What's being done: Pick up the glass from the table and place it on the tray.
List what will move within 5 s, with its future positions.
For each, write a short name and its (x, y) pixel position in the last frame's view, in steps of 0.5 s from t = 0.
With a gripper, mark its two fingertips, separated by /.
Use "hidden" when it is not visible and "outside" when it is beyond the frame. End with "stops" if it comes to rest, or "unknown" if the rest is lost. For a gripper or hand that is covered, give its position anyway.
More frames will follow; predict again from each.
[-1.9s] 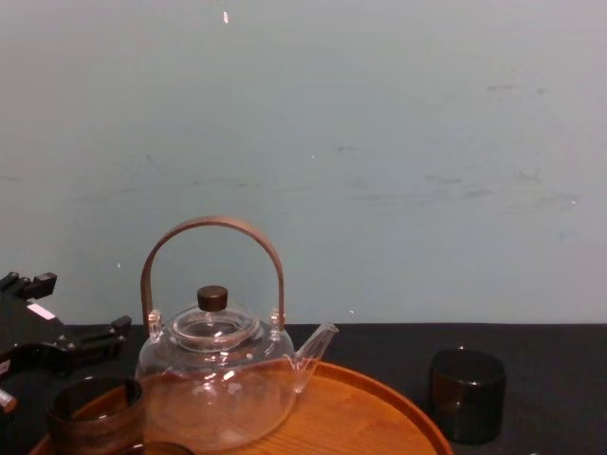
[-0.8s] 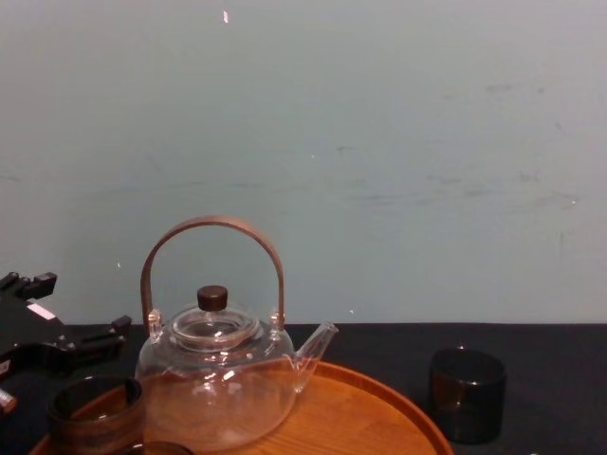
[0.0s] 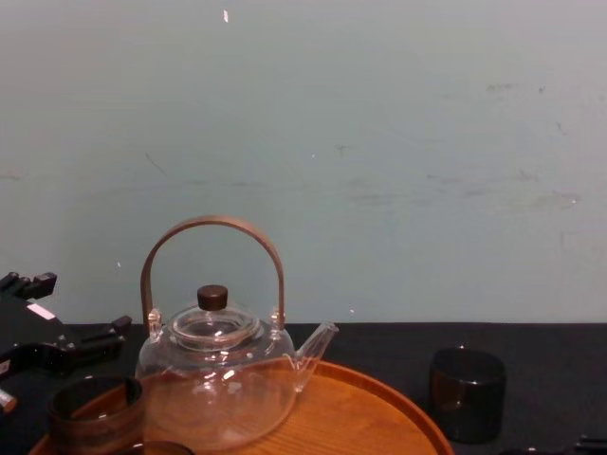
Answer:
dark tinted glass cup: (525, 453) (525, 453) (528, 452) (532, 439) (503, 407) (415, 396) (346, 414) (326, 431) (324, 443) (321, 449) (319, 449)
right gripper: (517, 453)/(543, 452) (516, 453)/(541, 452) (515, 453)/(541, 451) (511, 447)/(541, 422) (482, 413)/(517, 359) (393, 403)/(428, 342) (318, 434)/(355, 367) (299, 450)/(335, 401) (302, 453)/(334, 434) (303, 453)/(334, 446) (303, 453)/(335, 444)

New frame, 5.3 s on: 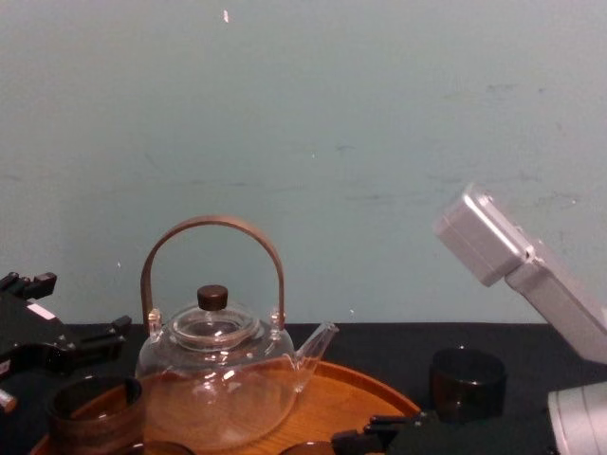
right gripper: (303, 453)/(336, 443) (332, 453)/(364, 446) (436, 453)/(463, 421) (462, 430)/(501, 398) (487, 406)/(539, 374) (483, 394)/(543, 363) (458, 395)/(515, 365) (436, 396)/(491, 366) (430, 395)/(481, 367) (431, 394)/(478, 368) (433, 382)/(481, 355)

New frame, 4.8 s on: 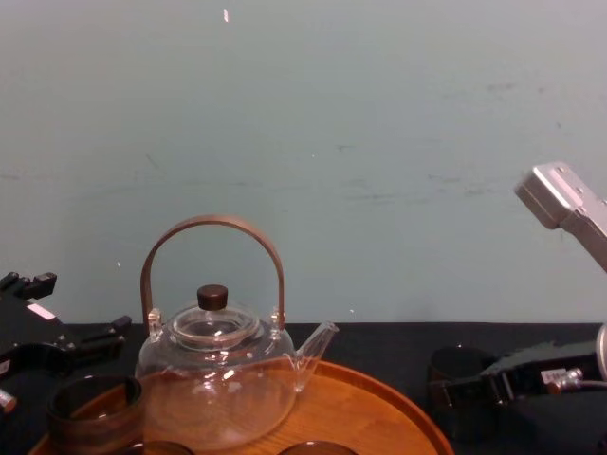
dark tinted glass cup: (463, 394) (466, 365) (449, 343) (401, 332) (366, 353) (357, 390) (359, 410) (360, 415) stops
right gripper: (431, 394)/(478, 368) (437, 364)/(485, 337) (421, 342)/(470, 313) (370, 333)/(420, 299) (337, 355)/(387, 319) (328, 392)/(376, 358) (328, 415)/(376, 379) (329, 422)/(377, 385) (329, 424)/(379, 386) (329, 424)/(383, 384) (352, 406)/(407, 366)

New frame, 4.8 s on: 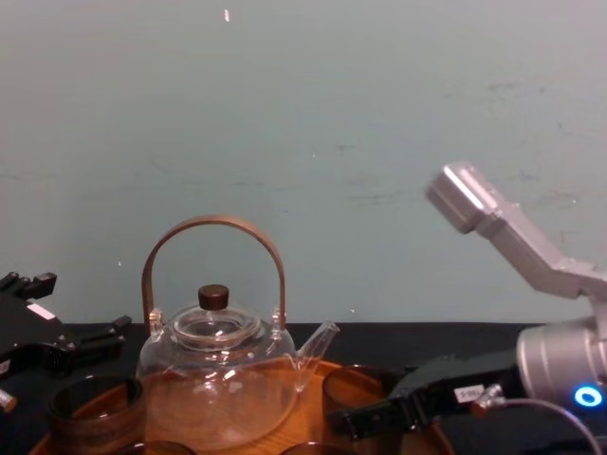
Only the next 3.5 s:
right gripper: (330, 422)/(386, 381) (385, 382)/(440, 344) (439, 341)/(493, 308) (492, 310)/(545, 280) (537, 314)/(591, 284) (551, 341)/(605, 311) stops

